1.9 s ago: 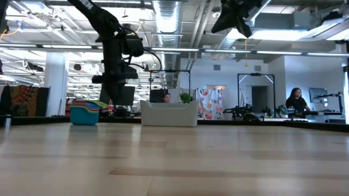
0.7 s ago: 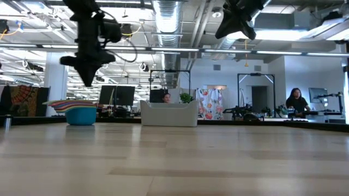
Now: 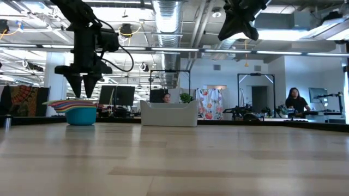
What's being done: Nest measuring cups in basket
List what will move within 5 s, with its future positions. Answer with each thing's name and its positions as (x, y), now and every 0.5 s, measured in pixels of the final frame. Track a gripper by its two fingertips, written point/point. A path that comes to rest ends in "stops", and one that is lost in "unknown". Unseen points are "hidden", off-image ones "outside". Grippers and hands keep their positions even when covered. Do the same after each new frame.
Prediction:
stack of colorful measuring cups: (77, 112) (77, 112) (81, 112) (100, 112) (101, 112) stops
small green measuring cup: (73, 102) (73, 102) (76, 102) (92, 101) (104, 96) (92, 99) (89, 100) (89, 100) (89, 100) (95, 99) (97, 99)
robot's left gripper: (79, 97)/(88, 98) (84, 100)/(84, 100) (86, 109)/(86, 109) (94, 109)/(94, 109) (116, 92)/(117, 92) (108, 87)/(117, 83) (103, 89)/(111, 81) (63, 87)/(68, 82) (57, 103)/(62, 102) (75, 102)/(82, 97) (71, 85)/(76, 82)
robot's right gripper: (218, 38)/(220, 40) (218, 38)/(220, 41) (222, 40)/(223, 42) (223, 41)/(225, 43) (224, 42)/(226, 44) (224, 38)/(226, 40) (223, 35)/(225, 38) (195, 42)/(197, 46) (184, 50)/(186, 53) (185, 51)/(186, 53) (150, 54)/(157, 65)

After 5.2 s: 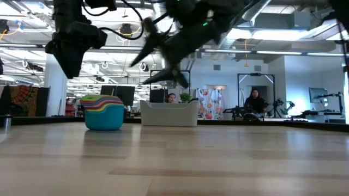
stack of colorful measuring cups: (103, 113) (103, 113) (107, 113) (111, 113) (114, 113) (115, 113) (117, 113) (124, 113) (128, 113) (131, 109) (144, 90)
small green measuring cup: (97, 99) (97, 99) (101, 99) (105, 99) (111, 99) (119, 99) (126, 99) (134, 99) (135, 98) (135, 93) (148, 75)
robot's left gripper: (72, 79)/(76, 77) (64, 99)/(67, 97) (82, 103)/(84, 101) (97, 101)/(99, 98) (82, 98)/(82, 95) (95, 104)/(95, 102) (94, 104)/(95, 101) (101, 111)/(102, 109) (106, 111)/(108, 108) (106, 109)/(108, 106) (104, 58)/(107, 54)
robot's right gripper: (132, 64)/(144, 82) (117, 82)/(133, 99) (119, 85)/(136, 100) (123, 86)/(141, 101) (125, 92)/(143, 107) (121, 97)/(139, 112) (119, 99)/(138, 114) (121, 103)/(140, 117) (130, 109)/(140, 116) (134, 109)/(141, 114) (145, 87)/(152, 92)

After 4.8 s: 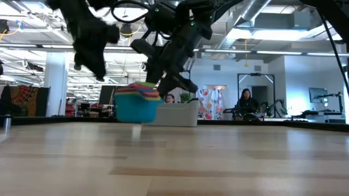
stack of colorful measuring cups: (137, 103) (154, 70) (175, 82) (179, 101) (181, 101) (181, 113) stops
small green measuring cup: (142, 87) (157, 57) (178, 73) (183, 94) (184, 94) (185, 106) (185, 103) (184, 107) stops
white plastic basket: (169, 114) (169, 114) (169, 114) (178, 114) (178, 114) (181, 114) stops
robot's left gripper: (103, 82)/(105, 78) (102, 44)/(106, 40) (105, 55)/(109, 51) (105, 58)/(110, 54) (104, 58)/(111, 54) (110, 55)/(116, 51) (110, 55)/(117, 50) (107, 56)/(113, 52) (133, 46)/(135, 42) (126, 37)/(126, 37) (108, 34)/(108, 34)
robot's right gripper: (142, 98)/(149, 103) (156, 67)/(161, 71) (177, 76)/(181, 78) (175, 91)/(177, 92) (177, 92)/(178, 92) (178, 104)/(179, 104) (177, 102)/(180, 103) (176, 81)/(181, 85) (189, 29)/(191, 38) outside outside

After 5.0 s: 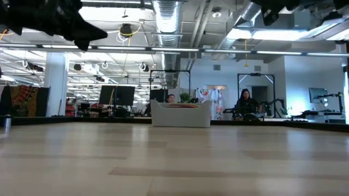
robot's left gripper: (108, 34)/(108, 34) (97, 39)/(97, 39) (95, 48)/(95, 48) (92, 54)/(92, 54) (90, 55)/(90, 55) stops
robot's right gripper: outside (272, 13)/(272, 13) (279, 29)/(279, 29) (281, 39)/(280, 41) (282, 45)/(281, 46) stops

